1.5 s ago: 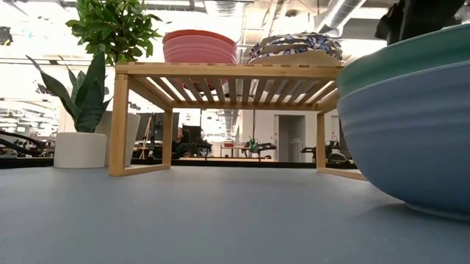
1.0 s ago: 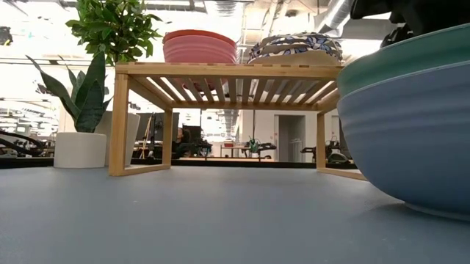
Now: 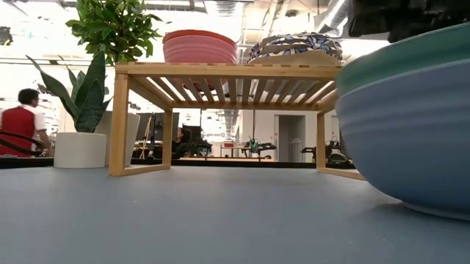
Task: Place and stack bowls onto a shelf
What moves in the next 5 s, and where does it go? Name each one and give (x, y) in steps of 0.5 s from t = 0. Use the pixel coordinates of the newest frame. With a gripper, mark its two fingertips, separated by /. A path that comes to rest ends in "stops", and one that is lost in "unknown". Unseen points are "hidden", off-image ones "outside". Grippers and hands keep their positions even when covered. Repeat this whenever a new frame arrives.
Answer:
green bowl: (433, 96) (426, 69) (418, 42) (408, 13) hidden (239, 1) (221, 13) (210, 23) (207, 39) (203, 45) (202, 42)
blue bowl: (433, 138) (426, 141) (418, 144) (404, 123) (402, 136) (401, 142) stops
robot's right gripper: (395, 129)/(384, 134) (390, 130)/(387, 131) (381, 93)/(380, 94) (372, 49)/(371, 50) outside outside (215, 19)/(215, 20) (215, 36)/(215, 37) (216, 36)/(217, 39) (210, 16)/(211, 23) (197, 44)/(199, 49)

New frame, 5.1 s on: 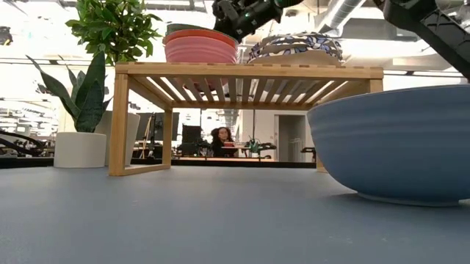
blue bowl: (401, 142) (401, 142) (401, 142) (401, 142) (401, 142) (401, 142) (401, 142) (405, 142) (426, 139) (388, 15) hidden
robot's right gripper: (198, 46)/(199, 51) (195, 18)/(196, 23) (176, 30)/(177, 34) (190, 20)/(191, 25) (283, 4)/(282, 12) (350, 23)/(348, 31) (436, 92)/(433, 102) (414, 147)/(414, 150) (421, 148)/(421, 149) (350, 18)/(349, 20) outside

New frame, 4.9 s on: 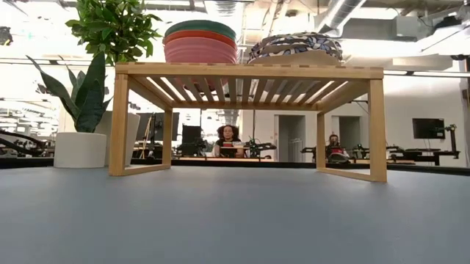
blue bowl: hidden hidden (210, 5) (214, 10) (214, 15) (210, 20) (205, 26) (201, 32) stops
robot's right gripper: outside outside (223, 14)/(223, 15) (224, 21)/(224, 22) (224, 21)/(224, 23) (223, 17)/(225, 24) outside outside outside outside outside/(375, 10)

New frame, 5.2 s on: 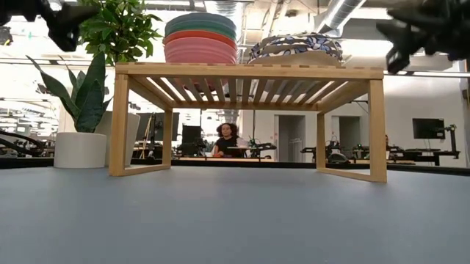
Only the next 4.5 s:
robot's left gripper: (102, 6)/outside (103, 45)/(85, 19) (94, 49)/(65, 23) stops
robot's right gripper: (380, 23)/(369, 35) (393, 39)/(378, 50) (392, 52)/(377, 63) (392, 68)/(378, 78) stops

